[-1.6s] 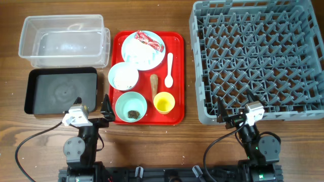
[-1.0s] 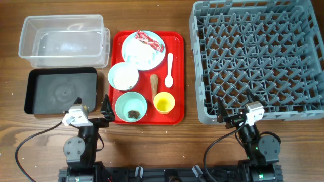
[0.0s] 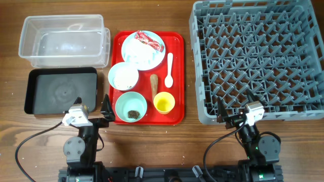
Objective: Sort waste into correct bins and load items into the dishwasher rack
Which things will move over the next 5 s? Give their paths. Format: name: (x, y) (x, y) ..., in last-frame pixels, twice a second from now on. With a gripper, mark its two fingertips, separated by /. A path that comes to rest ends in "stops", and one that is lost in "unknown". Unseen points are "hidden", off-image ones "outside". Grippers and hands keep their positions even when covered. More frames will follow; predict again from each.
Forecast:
red wrapper: (149, 41) (149, 41) (149, 41) (149, 41) (149, 41) (149, 41) (150, 46) (131, 40) (99, 26) (92, 43) (92, 43)
crumpled white napkin: (139, 52) (139, 52) (139, 52) (139, 52) (139, 52) (139, 52) (140, 52) (122, 44) (90, 30) (74, 45) (74, 45)
robot's left gripper: (81, 98)/(106, 95) (81, 98)/(106, 95) (79, 96)/(105, 94) (75, 86)/(102, 83) (90, 47)/(115, 40) (137, 33)/(159, 32) (138, 48)/(158, 41) (145, 50)/(145, 50) (92, 19)/(93, 19) (66, 29)/(87, 17) (82, 42)/(107, 33)
robot's right gripper: (219, 97)/(246, 90) (219, 97)/(247, 89) (222, 95)/(250, 88) (225, 76)/(255, 68) (222, 63)/(251, 55) (212, 68)/(236, 64) (212, 69)/(236, 65) (212, 68)/(236, 66) (210, 68)/(234, 66) (210, 68)/(234, 66) (210, 64)/(234, 62)

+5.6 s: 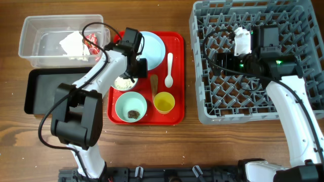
light blue bowl: (124, 76) (123, 78) (83, 78) (63, 85) (57, 73) (52, 70) (54, 72) (77, 63) (102, 53) (111, 63) (120, 72)
white rice: (125, 79) (123, 81) (82, 79) (61, 94) (60, 96) (63, 94) stops
robot's left gripper: (135, 74)/(146, 74) (138, 78)/(138, 78) (95, 69)/(96, 69) (62, 78)/(62, 78) (53, 67)/(53, 67) (40, 66)/(40, 66) (40, 68)/(40, 68) (75, 57)/(75, 57) (123, 43)/(123, 43) (147, 64)/(147, 64) (140, 81)/(144, 81)

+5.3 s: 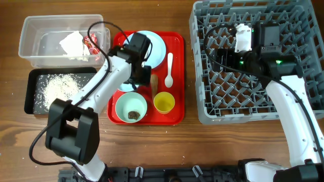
mint green bowl: (131, 107) (131, 107) (129, 107) (116, 98) (85, 87) (69, 80) (68, 79) (71, 75) (95, 72) (120, 95) (126, 102)
brown food scrap: (134, 115) (134, 115) (132, 115) (118, 105) (87, 93) (72, 83) hidden (75, 94) stops
robot's left gripper: (135, 80)/(147, 81) (139, 98)/(151, 96) (144, 105)/(144, 105) (134, 88)/(134, 88) (99, 79)/(99, 79) (65, 68)/(65, 68) (63, 71)/(63, 71) (63, 69)/(63, 69) (87, 60)/(87, 60) (137, 94)/(137, 93) (136, 107)/(145, 107)

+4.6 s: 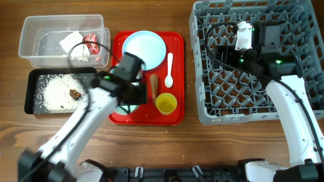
yellow cup: (166, 104) (166, 104) (166, 104) (165, 95) (164, 79) (157, 54) (155, 49) (154, 50) (181, 41) (214, 65) (221, 96)
robot's left gripper: (140, 97)/(140, 97) (137, 103)/(148, 104) (150, 94)/(165, 95) (160, 100)/(160, 100) (157, 84)/(157, 84) (153, 56)/(153, 56) (152, 54)/(152, 54) (152, 54)/(152, 54) (152, 55)/(152, 53) (130, 65)/(135, 62) (119, 68)/(126, 65)
robot's right gripper: (210, 54)/(234, 54) (210, 54)/(234, 54) (210, 54)/(234, 54) (209, 54)/(233, 54) (204, 54)/(226, 55) (188, 48)/(199, 39) (161, 55)/(161, 40) (159, 56)/(158, 46) (182, 40)/(182, 35) (216, 62)/(228, 66) (218, 95)/(235, 99)

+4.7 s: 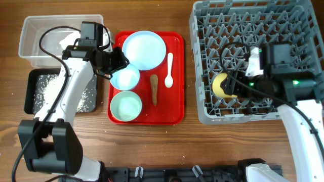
yellow cup: (224, 85) (219, 103) (215, 105) (215, 105) (215, 105) (215, 105) (215, 105) (215, 105) (215, 105) (215, 105) hidden
white plastic spoon: (169, 71) (169, 71) (169, 71) (169, 71) (170, 71) (174, 67) (210, 64) (242, 83) (238, 88) stops
robot's left gripper: (123, 65)/(129, 62) (119, 68)/(125, 66) (119, 68)/(125, 66) (118, 68)/(124, 66) (115, 70)/(125, 66) (113, 72)/(127, 66) (111, 73)/(129, 65) (110, 73)/(130, 65) (101, 57)/(124, 48) (67, 60)/(93, 53) (62, 62)/(89, 55)
robot's right gripper: (223, 85)/(238, 89) (214, 96)/(235, 99) (208, 62)/(232, 65) (159, 58)/(175, 56) (167, 71)/(174, 70) (171, 73)/(171, 73) (238, 51)/(239, 52) (243, 71)/(253, 91) (194, 44)/(210, 49) (140, 62)/(154, 61) (137, 76)/(141, 75)

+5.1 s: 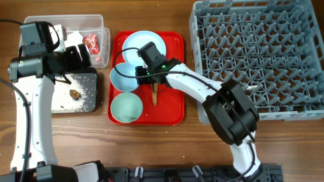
light blue bowl: (125, 77) (124, 70) hidden (226, 7) (224, 12) (216, 22) (208, 31) stops
mint green bowl: (127, 108) (128, 108) (128, 108) (128, 108) (128, 108) (128, 108) (128, 108) (128, 108) (128, 108) (133, 94) (161, 64)
robot's right gripper: (139, 77)/(140, 76) (138, 67)/(138, 67) (225, 8)/(226, 8) (232, 6)/(232, 6) (230, 13)/(230, 13) (204, 21)/(214, 17) (182, 21)/(200, 11) (142, 73)/(155, 68) (139, 105)/(147, 102) (142, 100)/(142, 99) (178, 59)/(178, 59)

